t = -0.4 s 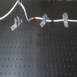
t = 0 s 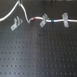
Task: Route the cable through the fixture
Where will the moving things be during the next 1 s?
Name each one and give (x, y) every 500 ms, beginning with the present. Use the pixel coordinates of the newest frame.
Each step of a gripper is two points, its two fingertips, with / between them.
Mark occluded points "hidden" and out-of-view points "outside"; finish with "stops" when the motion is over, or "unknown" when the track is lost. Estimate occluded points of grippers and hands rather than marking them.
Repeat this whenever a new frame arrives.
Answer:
white cable: (32, 19) (31, 18) (33, 16)
robot gripper: (20, 6)/(21, 5) (18, 12)/(20, 11) (15, 18)/(17, 17)

